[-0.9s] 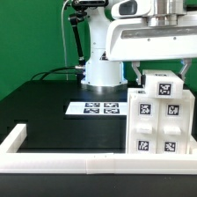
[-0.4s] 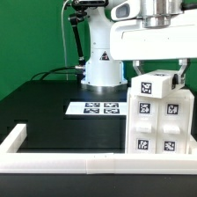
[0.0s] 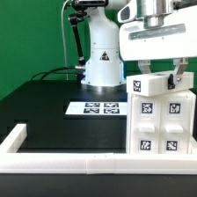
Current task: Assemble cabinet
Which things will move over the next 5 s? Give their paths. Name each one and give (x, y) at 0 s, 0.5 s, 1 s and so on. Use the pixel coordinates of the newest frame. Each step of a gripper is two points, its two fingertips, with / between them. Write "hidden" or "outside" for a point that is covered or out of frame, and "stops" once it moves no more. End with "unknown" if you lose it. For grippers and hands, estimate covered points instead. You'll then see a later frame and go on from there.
gripper: (151, 83)/(173, 84) (158, 83)/(170, 84) (163, 82)/(168, 85) (165, 74)/(173, 75) (164, 70)/(178, 70) (155, 69)/(193, 65) (150, 71)/(194, 65) (148, 69)/(191, 64) (152, 71)/(179, 67) (160, 75)/(169, 72) (164, 79)/(158, 74)

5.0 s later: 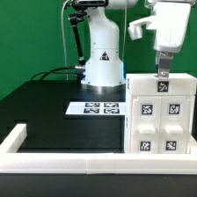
white cabinet top: (161, 84) (161, 84) (158, 84) (160, 84) (163, 84) (164, 84) (157, 84) (161, 83) (162, 84) (164, 84) (160, 84)
gripper: (164, 79)/(158, 74) (163, 84)/(157, 79) (159, 83)/(158, 80) (150, 82)/(166, 80) (148, 81)/(173, 81) (146, 81)/(176, 81) (146, 80)/(175, 81) (150, 79)/(174, 81) (156, 79)/(169, 81) (161, 79)/(163, 81) (161, 79)/(160, 82)

